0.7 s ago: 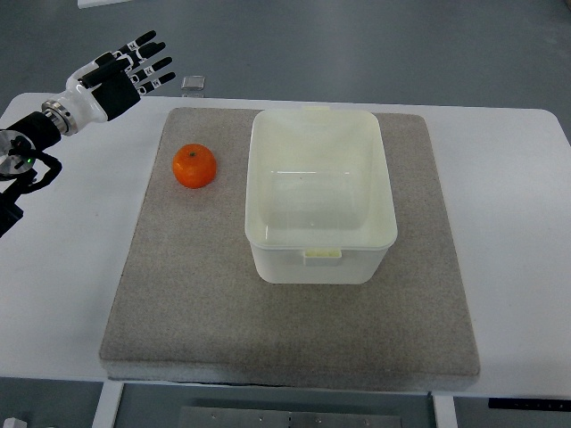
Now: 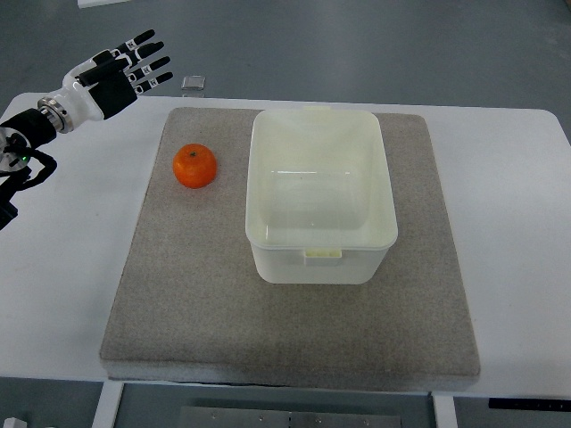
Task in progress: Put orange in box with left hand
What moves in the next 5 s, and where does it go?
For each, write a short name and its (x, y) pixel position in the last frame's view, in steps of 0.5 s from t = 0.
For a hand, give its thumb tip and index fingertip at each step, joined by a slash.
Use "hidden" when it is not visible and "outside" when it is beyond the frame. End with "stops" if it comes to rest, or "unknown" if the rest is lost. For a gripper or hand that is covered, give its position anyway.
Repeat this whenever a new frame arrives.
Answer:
orange: (194, 166) (194, 166) (194, 166) (194, 166) (194, 163) (191, 156) (189, 149) (214, 126) (254, 93) (315, 159) (319, 177)
left robot hand: (125, 62)/(153, 32) (149, 111)/(177, 68) (173, 161)/(200, 105) (180, 182)/(211, 126) (182, 188)/(215, 137) (183, 181)/(213, 137) (185, 174)/(212, 137) (209, 154)/(240, 116) (247, 127)/(286, 84) (300, 188)/(348, 154) (303, 199)/(358, 162)

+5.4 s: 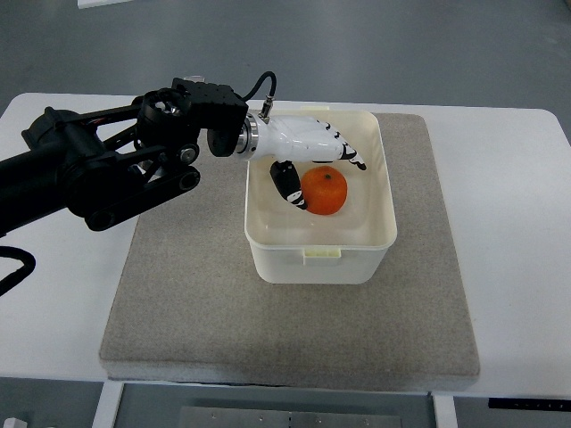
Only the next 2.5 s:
orange: (323, 190) (304, 250) stops
left robot hand: (305, 207)/(365, 168) (311, 154)/(375, 81) (263, 47)/(251, 1) (173, 34)/(180, 0) (127, 50)/(156, 17) (116, 61)/(151, 32)

